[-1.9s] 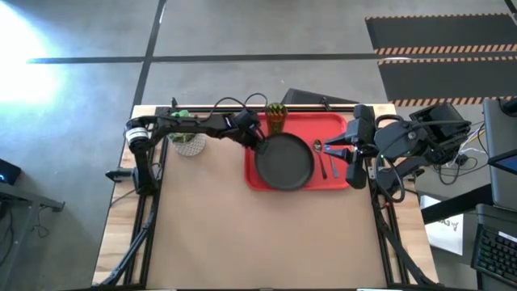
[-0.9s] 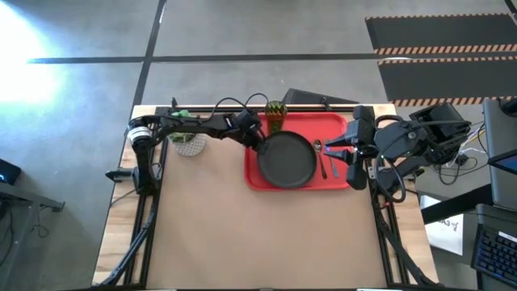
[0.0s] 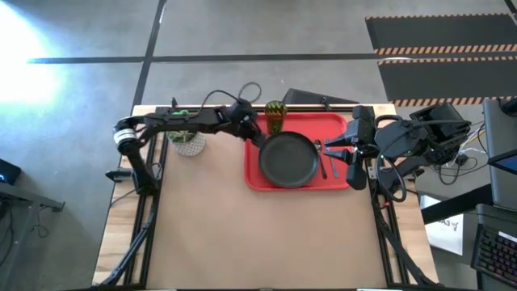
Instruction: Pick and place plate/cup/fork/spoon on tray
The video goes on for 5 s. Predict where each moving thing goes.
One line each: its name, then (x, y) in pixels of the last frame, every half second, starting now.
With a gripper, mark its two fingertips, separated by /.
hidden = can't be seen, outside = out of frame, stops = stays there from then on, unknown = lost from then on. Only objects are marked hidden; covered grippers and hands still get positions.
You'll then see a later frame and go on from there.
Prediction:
green translucent cup: (275, 118) (275, 118) (275, 118) (275, 118) (275, 118) (275, 119) (272, 120) (265, 120) (255, 119) (261, 119) (260, 119)
robot's left gripper: (261, 136)/(265, 139) (249, 108)/(254, 111) (251, 102)/(255, 106) (264, 98)/(268, 102) (266, 102)/(270, 107) (267, 105)/(270, 109) (269, 108)/(269, 108) (258, 104)/(258, 104) (251, 105)/(251, 105) stops
robot's right gripper: (336, 148)/(337, 142) (336, 147)/(336, 141) (332, 149)/(333, 143) (326, 153)/(327, 147) stops

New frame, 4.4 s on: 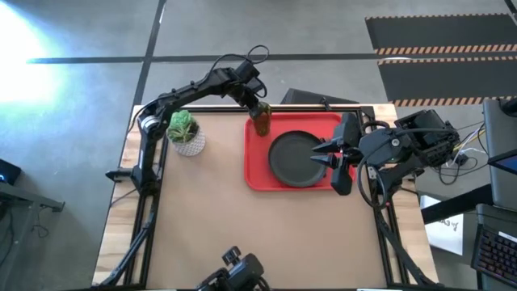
robot's left gripper: (256, 105)/(256, 105) (254, 107)/(254, 107) (252, 107)/(253, 108) (255, 102)/(256, 103) (248, 113)/(248, 115) (240, 138)/(240, 140) (215, 127)/(215, 130) (195, 129)/(196, 131) stops
robot's right gripper: (325, 152)/(326, 147) (325, 152)/(326, 147) (325, 152)/(326, 147) (325, 152)/(326, 147) (325, 152)/(326, 147) (319, 152)/(320, 151) (336, 141)/(336, 141) (333, 158)/(333, 158) (327, 162)/(327, 162) (324, 162)/(324, 162) (329, 155)/(329, 155)

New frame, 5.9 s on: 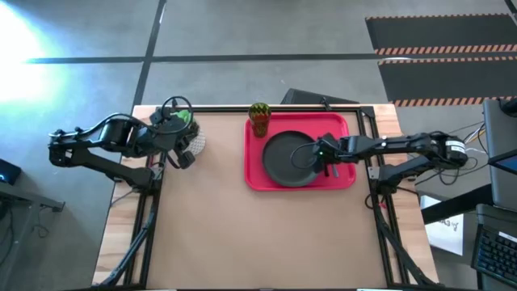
black round plate: (292, 158) (287, 158) (287, 158) (287, 158) (287, 158) (287, 158) (287, 158) (287, 158) (287, 158) (286, 160) (280, 166)
green translucent cup: (259, 120) (259, 120) (259, 120) (259, 120) (259, 120) (259, 120) (259, 120) (259, 120) (259, 120) (258, 122) (251, 127)
robot's left gripper: (196, 132)/(197, 134) (196, 132)/(197, 134) (196, 131)/(197, 133) (196, 131)/(197, 133) (195, 131)/(196, 133) (235, 159)/(235, 160) (258, 178)/(258, 179) (255, 180)/(255, 180) (254, 181)/(254, 181) (254, 180)/(254, 180) (245, 189)/(245, 189)
robot's right gripper: (320, 155)/(320, 155) (313, 152)/(313, 152) (316, 150)/(316, 150) (315, 151)/(315, 151) (311, 149)/(311, 149) (311, 107)/(311, 107) (349, 93)/(349, 93) (344, 96)/(344, 96) stops

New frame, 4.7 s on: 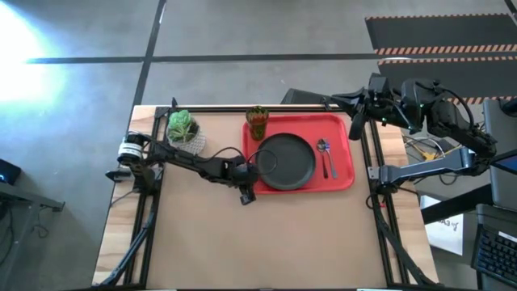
black round plate: (285, 161) (276, 169) (268, 183) (262, 191) (258, 196) stops
green translucent cup: (257, 123) (247, 130) (236, 144) (229, 153) (224, 157) stops
red tray: (297, 154) (289, 162) (281, 174) (275, 182) (271, 187) stops
metal spoon: (323, 158) (314, 166) (307, 177) (302, 185) (298, 189) stops
metal fork: (330, 159) (322, 167) (315, 178) (310, 185) (306, 189) stops
robot's left gripper: (253, 183)/(254, 183) (242, 193)/(242, 193) (234, 209)/(234, 209) (224, 224)/(225, 225) (227, 205)/(227, 205) (211, 158)/(211, 158) (195, 141)/(195, 141) (202, 149)/(202, 149) stops
robot's right gripper: (344, 95)/(344, 95) (344, 95)/(344, 95) (344, 95)/(344, 95) (344, 95)/(344, 95) (333, 102)/(333, 102) (308, 108)/(308, 108) (282, 112)/(282, 112) (275, 100)/(275, 100) (251, 119)/(251, 119) (256, 131)/(256, 131) (278, 135)/(278, 135)

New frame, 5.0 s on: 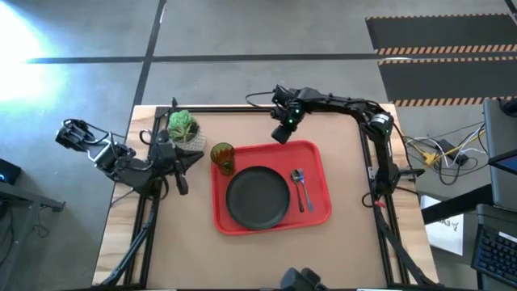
metal spoon: (297, 190) (297, 190) (298, 193) (298, 198) (298, 202) stops
metal fork: (305, 190) (305, 190) (306, 193) (306, 198) (306, 202) stops
robot's left gripper: (203, 153)/(203, 153) (204, 153)/(205, 153) (207, 155)/(207, 155) (207, 156)/(207, 156) (208, 157)/(208, 157) (208, 158)/(208, 158) (195, 136)/(195, 136) (223, 136)/(223, 136) (232, 139)/(232, 139) (235, 137)/(235, 137) (232, 127)/(232, 127)
robot's right gripper: (278, 135)/(278, 135) (283, 137)/(283, 137) (292, 145)/(292, 145) (294, 148)/(294, 148) (290, 145)/(290, 145) (265, 141)/(265, 141) (265, 132)/(265, 132) (320, 158)/(320, 158) (302, 179)/(302, 179) stops

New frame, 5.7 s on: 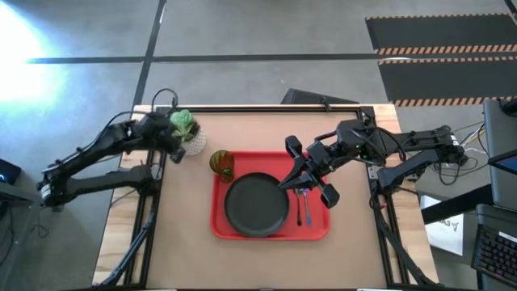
robot's left gripper: (182, 140)/(182, 140) (188, 166)/(188, 166) (196, 185)/(196, 185) (208, 194)/(208, 194) (215, 198)/(215, 198) (217, 199)/(217, 199) (228, 190)/(228, 190) (212, 153)/(212, 153) (198, 144)/(198, 144) (194, 139)/(194, 139) (192, 150)/(192, 150)
robot's right gripper: (298, 180)/(298, 180) (298, 180)/(298, 180) (298, 180)/(298, 180) (298, 181)/(298, 181) (299, 182)/(299, 182) (301, 182)/(301, 182) (318, 175)/(318, 175) (335, 159)/(335, 159) (334, 158)/(334, 158) (338, 159)/(338, 159) (359, 163)/(359, 163)

